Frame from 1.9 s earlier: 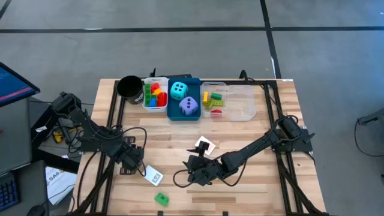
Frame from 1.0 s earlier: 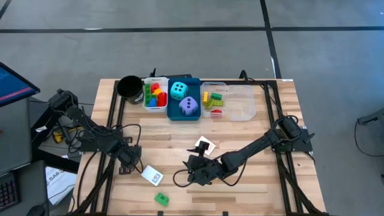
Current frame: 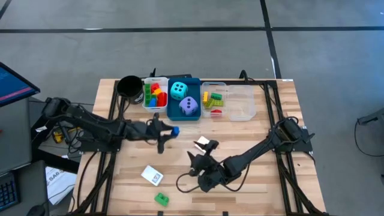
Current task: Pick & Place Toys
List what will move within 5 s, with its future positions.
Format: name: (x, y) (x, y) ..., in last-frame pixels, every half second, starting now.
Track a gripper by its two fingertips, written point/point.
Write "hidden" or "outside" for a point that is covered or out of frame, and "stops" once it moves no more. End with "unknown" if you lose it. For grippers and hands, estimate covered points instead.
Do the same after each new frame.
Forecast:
blue toy brick: (175, 131) (175, 131) (172, 129) (169, 128) (164, 124) (159, 119) (160, 118) (164, 116) (165, 114) (171, 115) (185, 110)
robot's left gripper: (176, 131)/(177, 135) (178, 127)/(178, 132) (175, 125)/(173, 130) (172, 125)/(170, 130) (167, 122)/(164, 127) (161, 113)/(159, 119) (162, 113)/(160, 119) (166, 112)/(165, 118) (166, 111)/(164, 116) (160, 100)/(157, 118) (153, 103)/(151, 119)
robot's right gripper: (187, 151)/(194, 141) (193, 141)/(201, 134) (185, 137)/(192, 129) (170, 144)/(177, 134) (169, 133)/(178, 123) (165, 127)/(172, 117) (161, 120)/(169, 109) (161, 120)/(168, 109) (163, 117)/(166, 112) (169, 116)/(172, 113) (184, 111)/(187, 108)

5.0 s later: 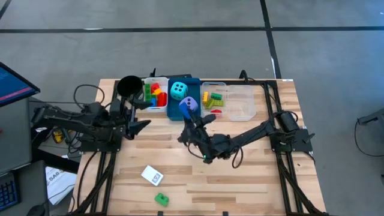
blue toy brick: (185, 110) (197, 86) (200, 76) hidden hidden hidden (216, 105) stops
robot's left gripper: (153, 103)/(151, 119) (157, 109)/(155, 123) (156, 108)/(155, 123) (157, 108)/(156, 123) (160, 111)/(160, 125) (161, 113)/(159, 128) (162, 115)/(159, 129) (167, 119)/(165, 133) (171, 122)/(170, 136) (174, 125)/(173, 138) (174, 125)/(174, 139)
robot's right gripper: (184, 111)/(187, 108) (197, 85)/(200, 83) (198, 78)/(200, 75) (206, 87)/(209, 85) (212, 98)/(216, 94) (204, 112)/(211, 104) (206, 144)/(214, 135) (210, 150)/(217, 142) (203, 154)/(209, 145) (208, 149)/(214, 141) (207, 152)/(213, 143)

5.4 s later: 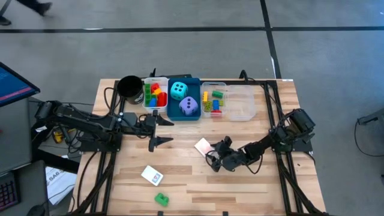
red and white card box: (204, 148) (204, 148) (204, 148) (204, 148) (204, 148) (198, 145) (206, 130) stops
robot's right gripper: (206, 154)/(210, 146) (204, 153)/(209, 144) (204, 156)/(209, 147) (203, 158)/(210, 145) (204, 160)/(211, 148) (198, 158)/(206, 145) (199, 152)/(208, 142) (198, 150)/(208, 139) (198, 139)/(211, 130) (201, 137)/(213, 130) (202, 137)/(211, 132)

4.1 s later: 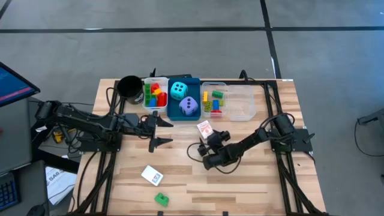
red and white card box: (206, 130) (204, 131) (203, 131) (202, 132) (221, 118) (237, 106) (245, 104) (244, 110) stops
robot's left gripper: (173, 127)/(173, 140) (173, 127)/(173, 140) (173, 127)/(173, 140) (173, 127)/(173, 140) (173, 127)/(173, 140) (173, 127)/(173, 140) (173, 127)/(173, 140) (173, 127)/(173, 140) (173, 127)/(173, 140) (173, 127)/(173, 140) (168, 149)/(164, 161)
robot's right gripper: (200, 137)/(212, 130) (201, 137)/(213, 130) (202, 137)/(211, 132) (199, 138)/(208, 132) (208, 128)/(219, 122) (230, 110)/(243, 108) (238, 108)/(251, 107) (236, 107)/(250, 106) (227, 109)/(243, 107) (192, 156)/(201, 141) (181, 181)/(183, 163)

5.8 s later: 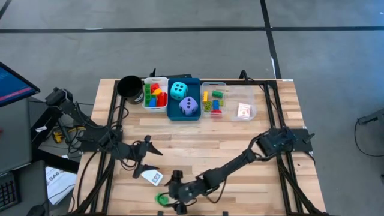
green toy brick: (161, 199) (161, 199) (161, 199) (161, 199) (161, 199) (161, 199) (161, 199) (161, 199) (162, 197) (163, 195) (161, 170)
robot's left gripper: (163, 155)/(159, 168) (162, 156)/(159, 168) (160, 162)/(156, 174) (158, 179)/(152, 190) (164, 190)/(158, 202) (162, 190)/(157, 201) (162, 195)/(156, 206) (162, 193)/(157, 205) (163, 194)/(159, 206) (163, 196)/(161, 203) (166, 178)/(165, 185)
robot's right gripper: (166, 204)/(165, 186) (161, 210)/(160, 192) (162, 201)/(163, 183) (177, 168)/(184, 153) (184, 153)/(193, 140) (184, 152)/(193, 139) (184, 152)/(193, 139) (184, 152)/(193, 140) (183, 153)/(192, 140) (183, 153)/(192, 140) (181, 149)/(192, 137)

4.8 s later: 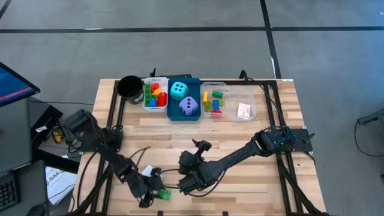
green toy brick: (164, 194) (158, 134) (147, 92) (152, 92) (157, 93) (160, 94) stops
robot's left gripper: (164, 193)/(162, 200) (159, 136)/(161, 143) (145, 91)/(150, 95) (147, 84)/(153, 88) (151, 85)/(160, 93) (159, 100)/(163, 111) (151, 139)/(149, 147) (147, 162)/(147, 162) (151, 167)/(151, 167) (144, 172)/(144, 172) (149, 182)/(149, 182)
robot's right gripper: (182, 152)/(192, 139) (182, 148)/(193, 137) (175, 140)/(186, 128) (174, 141)/(183, 129) (175, 141)/(184, 130) (164, 167)/(173, 151) (167, 181)/(175, 164) (168, 174)/(177, 159) stops

